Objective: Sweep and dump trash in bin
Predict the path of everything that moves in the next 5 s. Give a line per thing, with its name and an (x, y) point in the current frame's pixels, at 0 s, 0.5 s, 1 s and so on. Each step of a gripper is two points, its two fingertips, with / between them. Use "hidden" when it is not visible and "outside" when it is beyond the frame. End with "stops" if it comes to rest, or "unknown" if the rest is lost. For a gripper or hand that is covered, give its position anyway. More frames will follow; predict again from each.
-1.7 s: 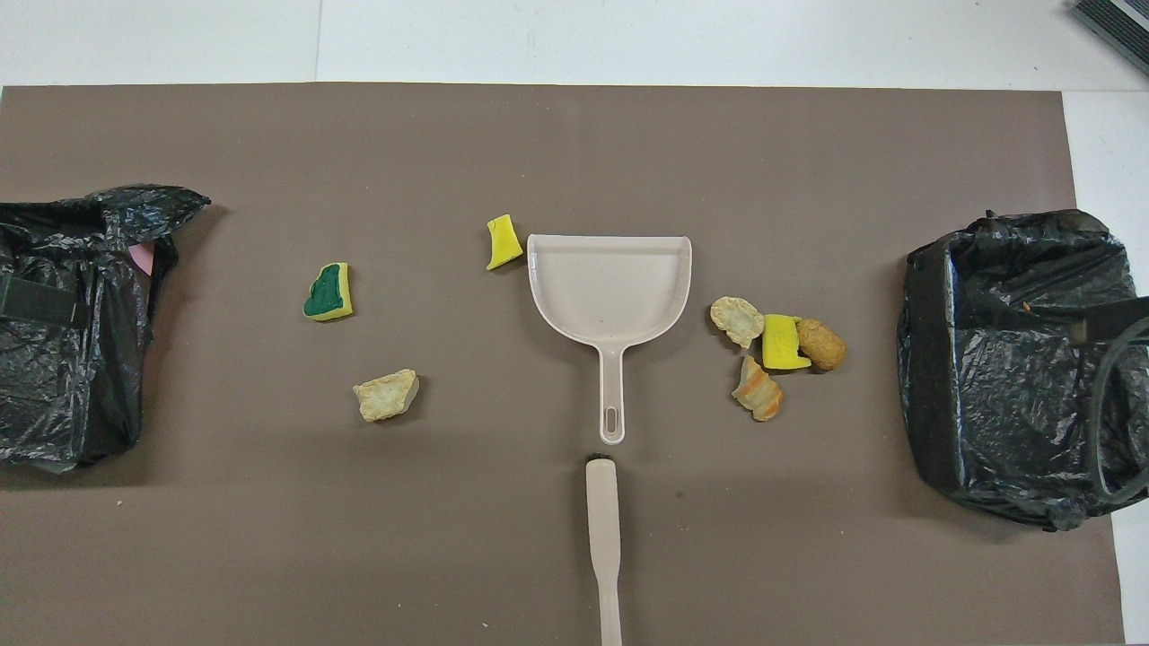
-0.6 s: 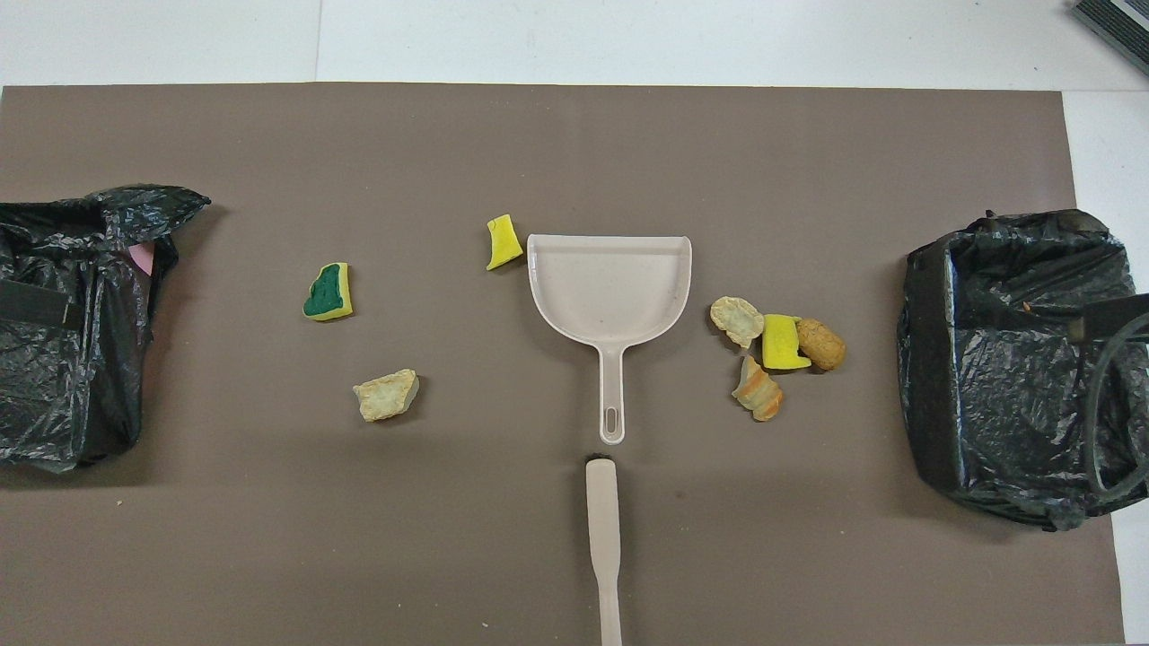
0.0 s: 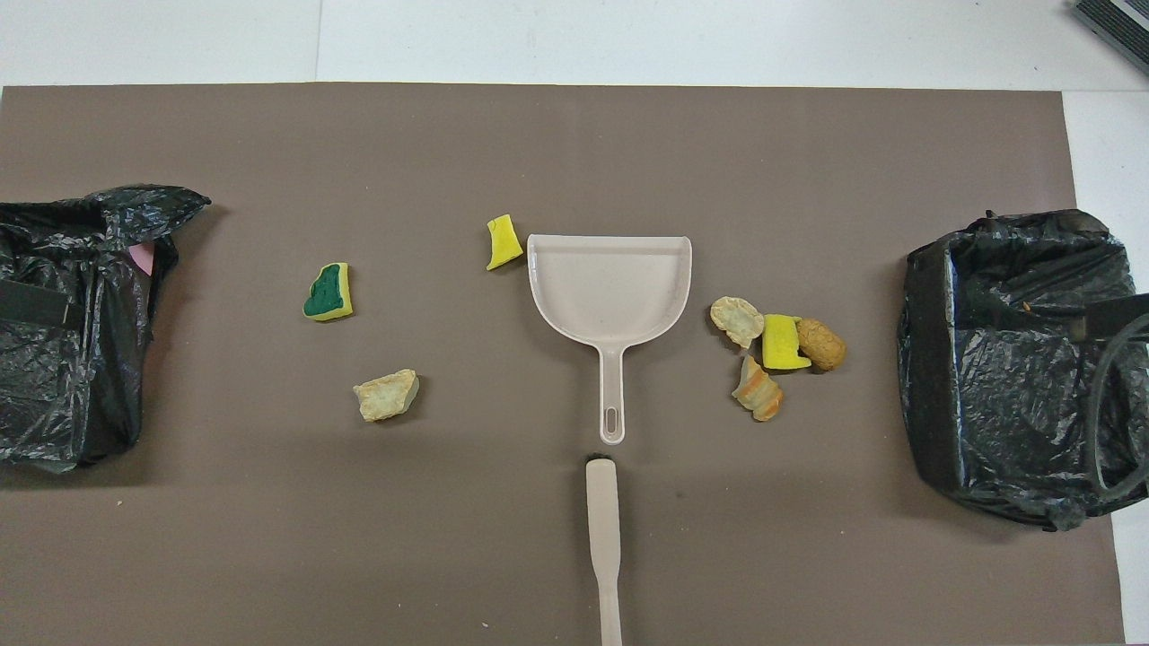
beige hand brush: (605, 558) (605, 558) (605, 558) (605, 558) (605, 558) (605, 558) (605, 558) (605, 558) (587, 554) (516, 508) (400, 417)
robot's left gripper: (68, 315)/outside (79, 316)/outside (237, 356)/(147, 338) (410, 423)/(320, 413) (534, 506)/(450, 496) (619, 549)/(545, 546) (642, 598)/(573, 595) (637, 601)/(574, 598) (603, 610)/(584, 609) (537, 560)/(517, 562) (415, 445)/(395, 452)
robot's right gripper: outside/(1080, 328) outside/(1079, 328) outside/(1078, 329) outside/(1076, 331) outside/(1074, 337) outside/(1073, 338) outside/(1073, 338) outside/(1073, 340) outside/(1073, 343) outside/(1072, 343) (1070, 341)/(967, 340)

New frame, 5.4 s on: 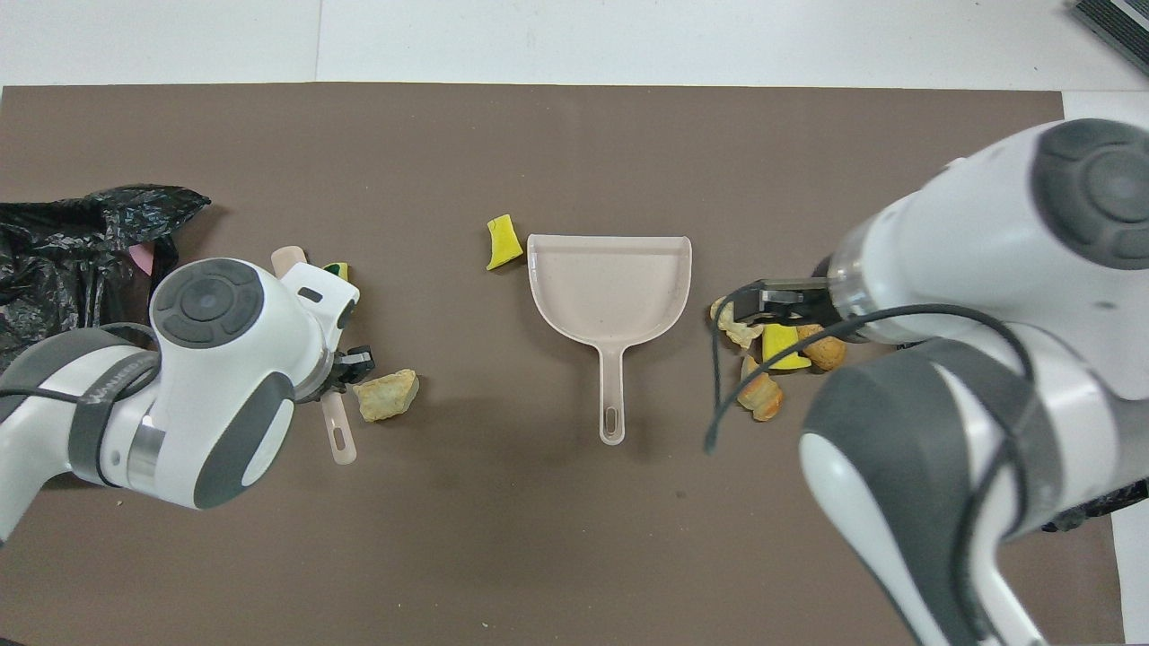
beige dustpan: (610, 312) (610, 312) (610, 312) (612, 312) (620, 305) (634, 288) (637, 322) (627, 350) (613, 369) (605, 379) (600, 394)
beige hand brush: (314, 350) (254, 319) (291, 329) (354, 344) (386, 321) (396, 257) (428, 231) (450, 249) (435, 305) (424, 338) (387, 338)
green and yellow sponge piece: (328, 293) (328, 293) (353, 300) (409, 322) (440, 339) (440, 339) (440, 339) (440, 339) (439, 368) (440, 385) (433, 383)
small yellow sponge wedge: (505, 242) (505, 242) (505, 242) (505, 242) (505, 242) (505, 242) (505, 242) (512, 267) (502, 334) (499, 373) (496, 373)
robot's left gripper: (343, 385)/(323, 391) (264, 348)/(244, 351) (292, 362)/(274, 360) (364, 391)/(348, 383) (374, 351)/(357, 342) (389, 293)/(373, 284) (415, 259)/(401, 247) (421, 272)/(414, 255) (402, 308)/(400, 290) (375, 348)/(374, 329) (326, 379)/(315, 363)
robot's right gripper: (847, 316)/(757, 314) (675, 332)/(604, 320) (634, 391)/(568, 385) (625, 403)/(585, 399) (634, 385)/(612, 383) (726, 356)/(707, 370) (754, 342)/(748, 365) (738, 349)/(735, 371) (720, 361)/(718, 384) (711, 369)/(711, 392) (710, 364)/(714, 388)

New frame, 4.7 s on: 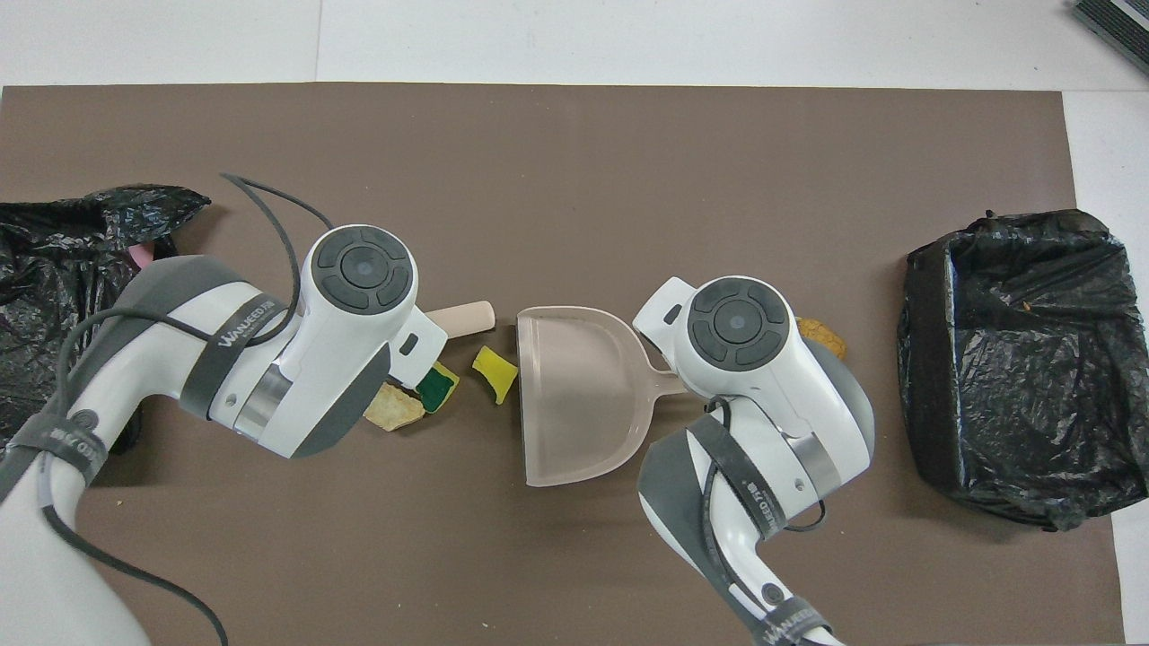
beige dustpan: (600, 391) (601, 397) (601, 406) (604, 412) (605, 413) (606, 412) (611, 407) (718, 357) (968, 350) (1118, 389) (1147, 410)
beige hand brush: (395, 336) (378, 340) (321, 398) (395, 422) (474, 447) (505, 452) (463, 419) (451, 421) (518, 492) (559, 533) (565, 535)
green and yellow sponge piece: (433, 386) (434, 380) (434, 377) (473, 373) (541, 388) (592, 402) (596, 397) (701, 346) (952, 342) (1094, 378) (1112, 393)
small yellow sponge wedge: (496, 373) (496, 373) (485, 372) (507, 357) (559, 360) (598, 366) (603, 361) (713, 309) (970, 305) (1108, 338) (1105, 349)
pale bread chunk: (391, 406) (391, 402) (391, 402) (457, 408) (535, 430) (586, 449) (588, 443) (689, 397) (929, 390) (1065, 425) (1049, 451)
robot's left gripper: (345, 352)/(341, 333) (314, 399)/(299, 386) (295, 443)/(276, 439) (397, 454)/(378, 451) (497, 489)/(479, 483) (511, 492)/(493, 487) (443, 434)/(425, 436) (492, 475)/(473, 478) (560, 553)/(541, 556) (582, 575)/(549, 581) (559, 478)/(493, 503)
robot's right gripper: (709, 365)/(712, 388) (704, 368)/(709, 391) (707, 385)/(708, 408) (709, 393)/(710, 416) (710, 394)/(711, 417) (711, 394)/(712, 417) (754, 371)/(753, 395) (965, 344)/(959, 370) outside outside outside

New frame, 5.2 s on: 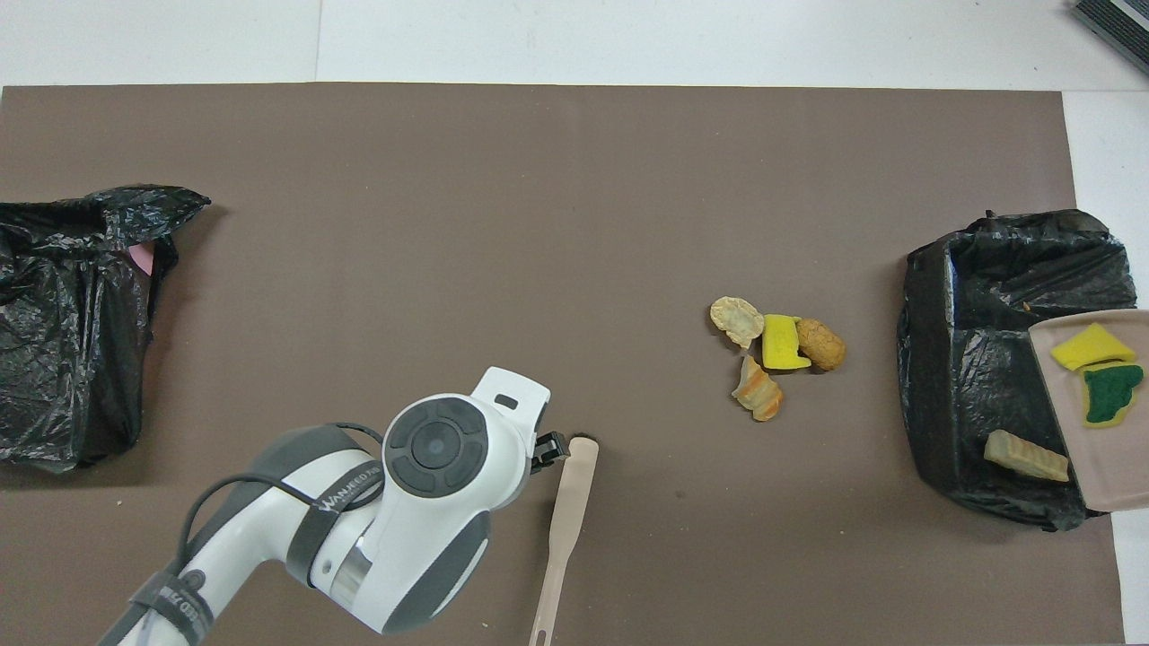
beige dustpan: (1147, 413) (1133, 415) (1118, 419) (1113, 420) (1116, 460) (958, 407) (879, 332) (777, 289) (635, 256) (563, 247) (553, 249)
green and yellow sponge piece: (1109, 393) (1093, 396) (1071, 416) (1060, 425) (1024, 427) (1027, 429) (1027, 429) hidden (1027, 429) stops
small yellow sponge wedge: (1092, 348) (1062, 354) (1042, 374) (1036, 383) (1025, 361) (1025, 361) (1025, 361) hidden (1025, 361) stops
robot's left gripper: (533, 442)/(467, 471) (441, 322)/(374, 344) (350, 243)/(279, 263) (248, 258)/(168, 255) (189, 277)/(104, 270) (129, 317)/(31, 308) (139, 328)/(43, 318) stops
robot's right gripper: outside outside outside outside outside (1140, 471)/(1123, 500) (939, 422)/(911, 438) (754, 376)/(727, 381) (621, 343)/(597, 343) (562, 339)/(540, 338) (565, 339)/(530, 337)

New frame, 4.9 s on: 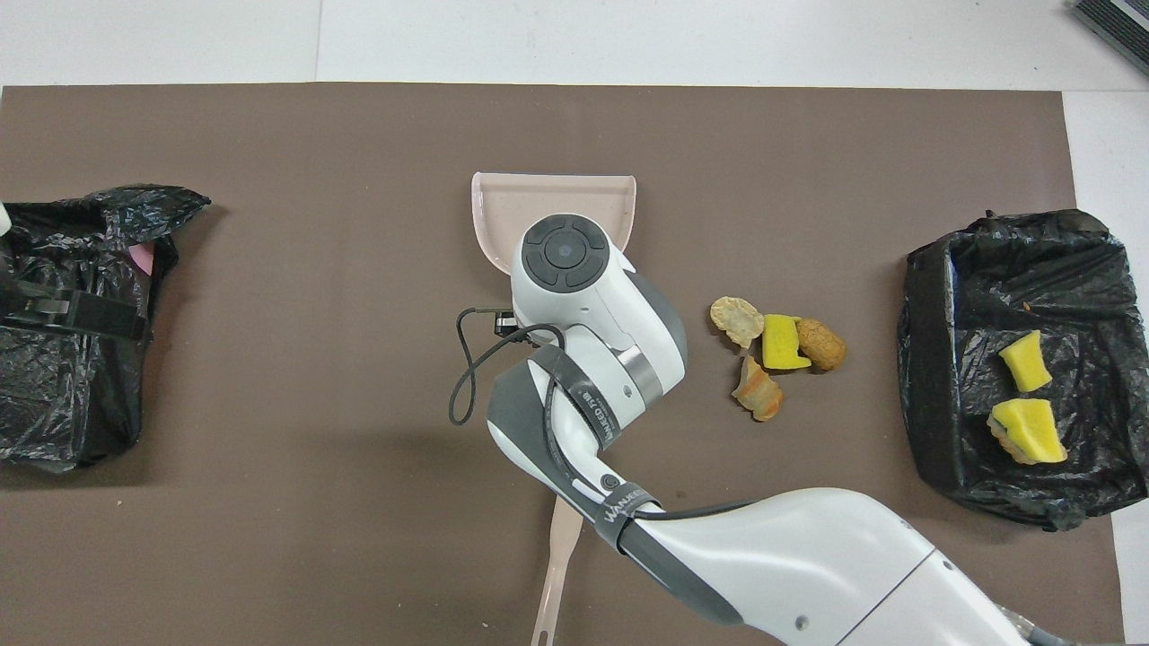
beige hand brush: (566, 535) (566, 535) (566, 535) (566, 535) (566, 535) (566, 535) (566, 535) (560, 535) (567, 537) (699, 513) (819, 454)
robot's left gripper: (133, 327)/(36, 317) (191, 312)/(99, 301) (320, 291)/(235, 284) (481, 294)/(406, 292) (546, 303)/(475, 303) (588, 328)/(522, 325) (572, 312)/(538, 309) (563, 309)/(539, 307) (558, 311)/(535, 309) (550, 317)/(528, 315) (545, 335)/(515, 331)
robot's right gripper: (562, 339)/(536, 338) (587, 355)/(515, 353) (593, 508)/(514, 507) (589, 566)/(520, 553) (577, 583)/(512, 569) (576, 600)/(510, 588) (573, 603)/(512, 591) (558, 603)/(539, 600) (603, 596)/(584, 595) (754, 568)/(732, 566) (899, 501)/(877, 502)

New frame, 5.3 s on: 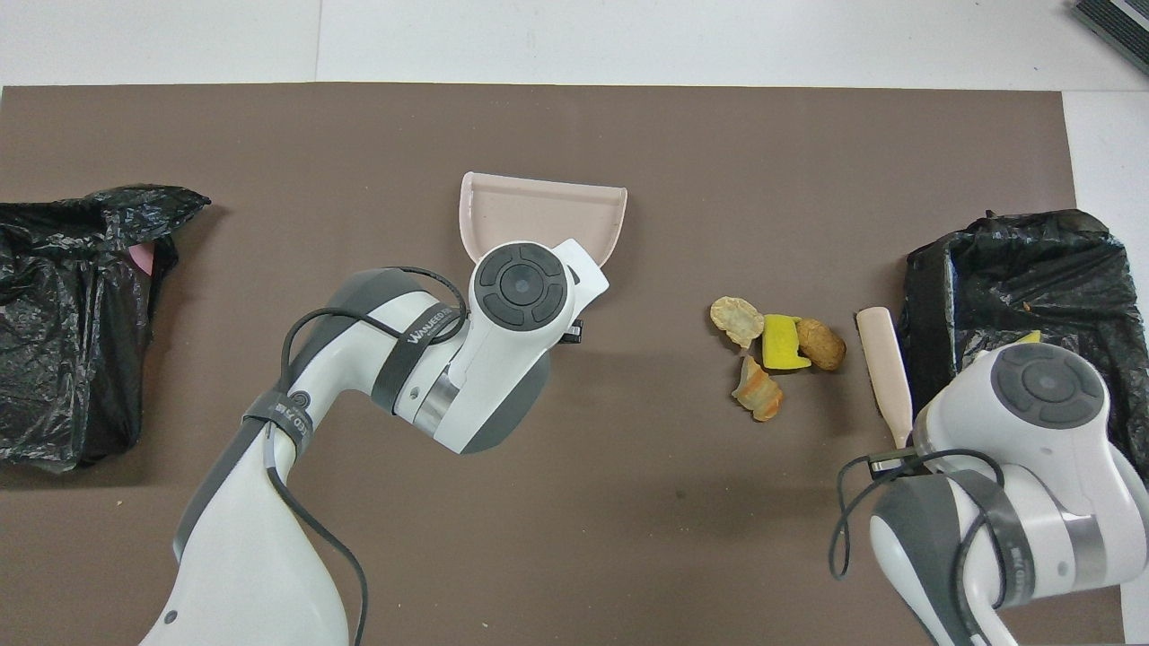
beige dustpan: (539, 255) (527, 245) (507, 264) (495, 311) (501, 325) (540, 341) (576, 370) stops
beige hand brush: (898, 413) (873, 405) (859, 410) (857, 415) (832, 415) (759, 410) (638, 405) (738, 363) (750, 324) (725, 334) (698, 370)
pastry piece with pale underside: (736, 321) (735, 321) (727, 318) (716, 314) (709, 312) (674, 303) (641, 310) (664, 273) (665, 273) (648, 290) (623, 319)
yellow sponge block: (783, 343) (779, 342) (764, 341) (749, 341) (741, 340) (685, 335) (560, 341) (560, 341) (556, 342) stops
brown oval nugget: (819, 343) (814, 344) (800, 348) (786, 350) (778, 349) (719, 345) (593, 361) (617, 359) (613, 354) (604, 350) (603, 350)
striped croissant piece: (758, 389) (758, 389) (756, 389) (752, 388) (748, 389) (710, 398) (583, 413) (583, 413) (587, 410) stops
robot's left gripper: (537, 331)/(515, 329) (497, 320)/(475, 314) (443, 346)/(425, 332) (417, 355)/(407, 335) (434, 340)/(433, 318) (476, 368)/(477, 345) (484, 370)/(485, 348) (483, 369)/(484, 347) (480, 382)/(477, 360) (480, 399)/(474, 378) (482, 386)/(476, 365)
robot's right gripper: (921, 470)/(900, 473) (876, 460)/(856, 462) (869, 467)/(849, 469) (872, 474)/(852, 476) (807, 468)/(788, 469) (706, 464)/(689, 466) (662, 464)/(644, 467) (772, 414)/(754, 421) (782, 344)/(767, 354) (739, 403)/(724, 412) (706, 434)/(689, 442)

